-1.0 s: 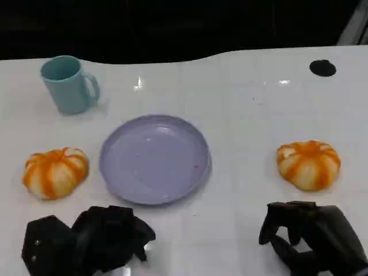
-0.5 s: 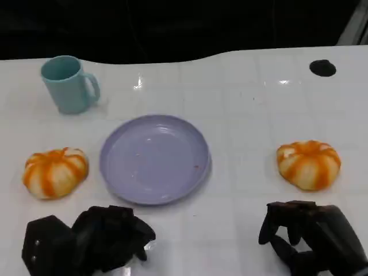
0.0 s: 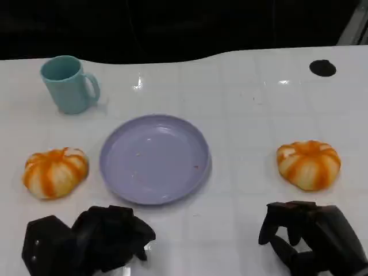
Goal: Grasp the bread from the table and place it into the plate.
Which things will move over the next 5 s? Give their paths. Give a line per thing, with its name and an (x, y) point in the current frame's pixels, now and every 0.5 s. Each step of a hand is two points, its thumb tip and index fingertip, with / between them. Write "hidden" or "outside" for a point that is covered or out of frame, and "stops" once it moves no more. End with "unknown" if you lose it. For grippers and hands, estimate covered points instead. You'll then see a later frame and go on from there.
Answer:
orange-striped bread roll: (309, 165) (309, 165) (309, 165) (309, 165) (309, 165) (309, 165) (309, 165) (296, 159) (284, 154) (271, 148) (223, 151)
right robot hand: (272, 237)/(262, 243) (269, 229)/(251, 221) (277, 218)/(263, 191) (286, 207)/(274, 161) (294, 196)/(286, 131) (296, 195)/(284, 132) (302, 193)/(288, 139) (290, 186)/(277, 141) (278, 180)/(266, 144) (265, 174)/(255, 147) (220, 177)/(208, 151)

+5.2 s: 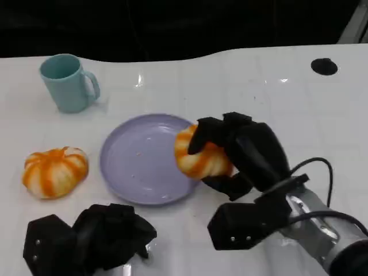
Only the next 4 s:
orange-striped bread roll: (204, 152) (183, 140) (171, 151) (159, 161) (157, 163) stops
right robot hand: (202, 179)/(190, 152) (179, 166)/(168, 141) (174, 174)/(160, 132) (168, 182)/(152, 124) (195, 194)/(179, 140) (231, 206)/(215, 162) (260, 219)/(245, 196) (272, 229)/(259, 229) (271, 231)/(259, 232)

